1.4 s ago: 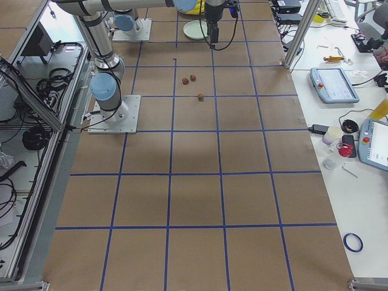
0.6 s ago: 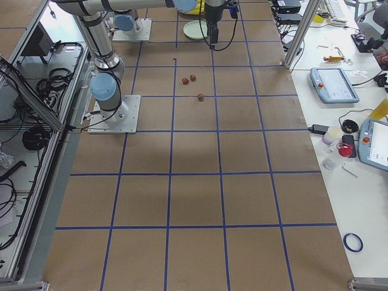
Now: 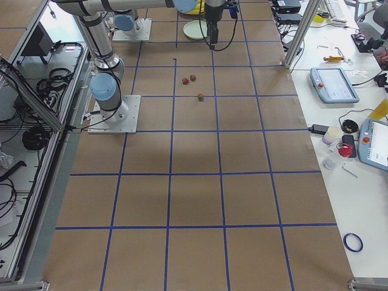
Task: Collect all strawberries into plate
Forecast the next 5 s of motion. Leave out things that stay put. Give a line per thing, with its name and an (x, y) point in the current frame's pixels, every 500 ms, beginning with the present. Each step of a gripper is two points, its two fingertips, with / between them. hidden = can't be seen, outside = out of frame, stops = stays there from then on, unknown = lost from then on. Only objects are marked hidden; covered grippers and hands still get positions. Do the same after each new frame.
red strawberry: (201, 97) (201, 97) (201, 97) (201, 97) (201, 97) (201, 97) (201, 97) (201, 97) (202, 95) (207, 90) (208, 82)
robot's right gripper: (209, 36)/(212, 49) (209, 36)/(212, 49) (208, 41)/(211, 53) (206, 62)/(208, 73) (201, 83)/(202, 94) (201, 87)/(203, 98) (201, 88)/(203, 99) (201, 91)/(202, 100) (202, 94)/(203, 100) (206, 93)/(206, 97) (211, 73)/(211, 77)

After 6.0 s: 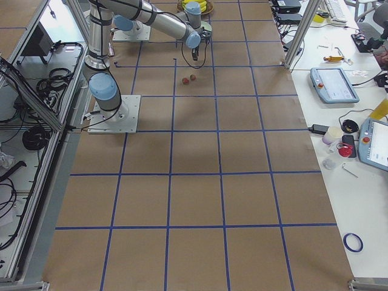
red strawberry: (193, 78) (193, 78) (193, 78) (193, 78) (193, 77) (193, 77) (194, 74) (195, 63) (197, 52) (197, 52) (197, 55)
robot's right gripper: (197, 57)/(196, 61) (198, 56)/(197, 65) (196, 67)/(196, 76) (194, 70)/(195, 78) (192, 72)/(192, 80) (192, 75)/(192, 80) (194, 73)/(194, 77) (198, 54)/(197, 58) (198, 47)/(197, 51) (198, 47)/(197, 52) (201, 46)/(200, 55)

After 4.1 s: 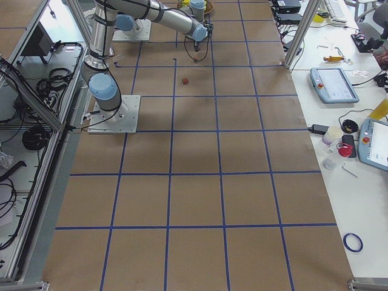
red strawberry: (185, 81) (185, 81) (185, 81) (185, 81) (185, 81) (185, 80) (191, 75) (195, 70) (195, 62) (196, 54) (196, 50)
robot's right gripper: (197, 48)/(197, 51) (198, 45)/(197, 53) (200, 49)/(199, 58) (189, 66)/(189, 75) (184, 72)/(184, 82) (183, 78)/(183, 85) (185, 80)/(185, 84) (194, 67)/(194, 71) (194, 49)/(193, 52) (195, 48)/(194, 51) (196, 44)/(194, 51)

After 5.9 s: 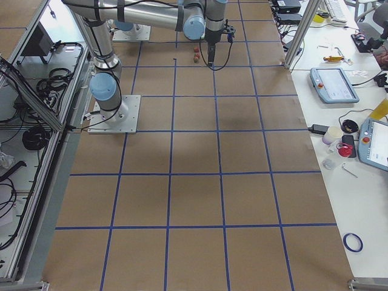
robot's left gripper: outside outside outside outside (207, 2)/(207, 9) (204, 31)/(204, 38) (200, 44)/(200, 52) (199, 46)/(199, 51) (196, 47)/(196, 51) (194, 48)/(193, 51) (198, 40)/(198, 43)
robot's right gripper: (210, 55)/(210, 66) (215, 44)/(216, 56) (210, 38)/(213, 50) (207, 37)/(210, 50) stops

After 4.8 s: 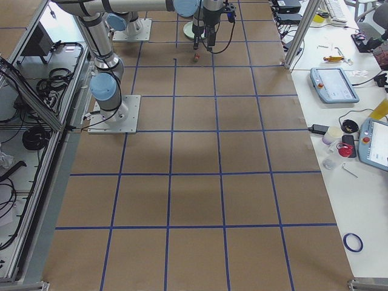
red strawberry: (197, 56) (197, 56) (197, 56) (197, 56) (197, 56) (197, 56) (197, 56) (197, 56) (197, 53) (197, 46) (197, 38)
red strawberry: (196, 48) (192, 38) (188, 30) stops
robot's left gripper: (196, 45)/(195, 49) (198, 30)/(198, 34) (195, 27)/(195, 33) (201, 35)/(202, 43) (199, 43)/(202, 51) (195, 44)/(204, 52) (192, 48)/(202, 54) (192, 52)/(202, 58) (193, 55)/(200, 59) (197, 51)/(200, 53) (198, 35)/(201, 37)

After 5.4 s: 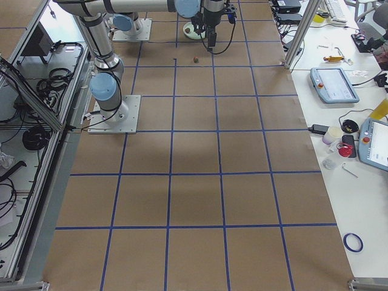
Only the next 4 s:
red strawberry: (196, 59) (196, 59) (196, 59) (196, 59) (197, 56) (200, 48) (202, 40) (202, 34) (202, 28)
robot's left gripper: (195, 32)/(198, 35) (194, 30)/(203, 38) (197, 42)/(206, 49) (190, 54)/(199, 61) (191, 58)/(197, 63) (197, 57)/(201, 59) (200, 39)/(203, 42) (198, 27)/(200, 31) (198, 21)/(202, 29)

